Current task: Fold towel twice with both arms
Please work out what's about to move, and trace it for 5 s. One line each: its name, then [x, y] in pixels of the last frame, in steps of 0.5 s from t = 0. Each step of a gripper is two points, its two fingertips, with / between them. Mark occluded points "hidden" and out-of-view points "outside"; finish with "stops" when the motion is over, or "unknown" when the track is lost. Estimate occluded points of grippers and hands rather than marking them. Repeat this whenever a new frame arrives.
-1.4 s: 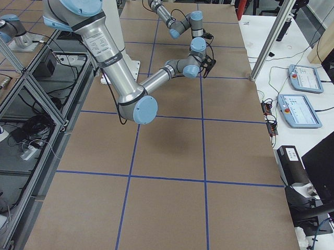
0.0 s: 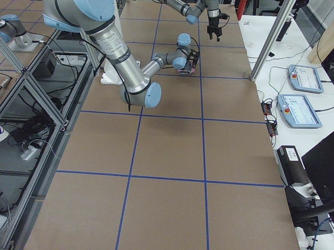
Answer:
robot's left gripper: [211, 37]/[218, 39] [212, 36]/[219, 38] [212, 36]/[219, 38] [212, 36]/[219, 38] [212, 36]/[219, 37] [213, 35]/[219, 37] [216, 29]/[221, 31] [219, 14]/[222, 17] [215, 1]/[214, 5] outside outside
robot's right gripper: [188, 59]/[184, 68] [186, 64]/[186, 64] [188, 62]/[188, 62] [190, 62]/[190, 62] [195, 62]/[195, 62] [203, 60]/[203, 60] [220, 63]/[219, 64] [227, 81]/[227, 90] [222, 116]/[226, 129] [208, 150]/[213, 167] [196, 162]/[199, 181]

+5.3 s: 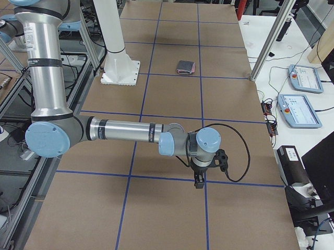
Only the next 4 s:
robot's right gripper: [194, 165]/[197, 184] [196, 160]/[196, 179] [190, 156]/[189, 175] [186, 159]/[185, 178] [188, 162]/[189, 181] [190, 162]/[190, 181] stops

